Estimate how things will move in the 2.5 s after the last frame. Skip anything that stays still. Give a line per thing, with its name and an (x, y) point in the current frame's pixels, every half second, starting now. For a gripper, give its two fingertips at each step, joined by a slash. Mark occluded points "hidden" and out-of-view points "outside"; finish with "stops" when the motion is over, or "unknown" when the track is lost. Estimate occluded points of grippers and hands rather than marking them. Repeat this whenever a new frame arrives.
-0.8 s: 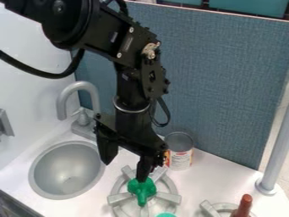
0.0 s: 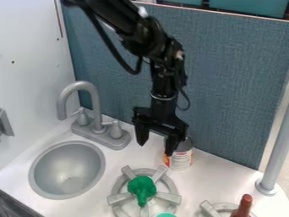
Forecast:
tin can with white and orange label: (178, 151) (178, 151) (178, 151) (186, 155) (199, 161) (211, 168)
black robot gripper: (141, 145)/(168, 156) (143, 139)/(169, 149) (145, 133)/(170, 141) (157, 136)/(181, 145) (175, 145)/(199, 154) (193, 154)/(216, 164)

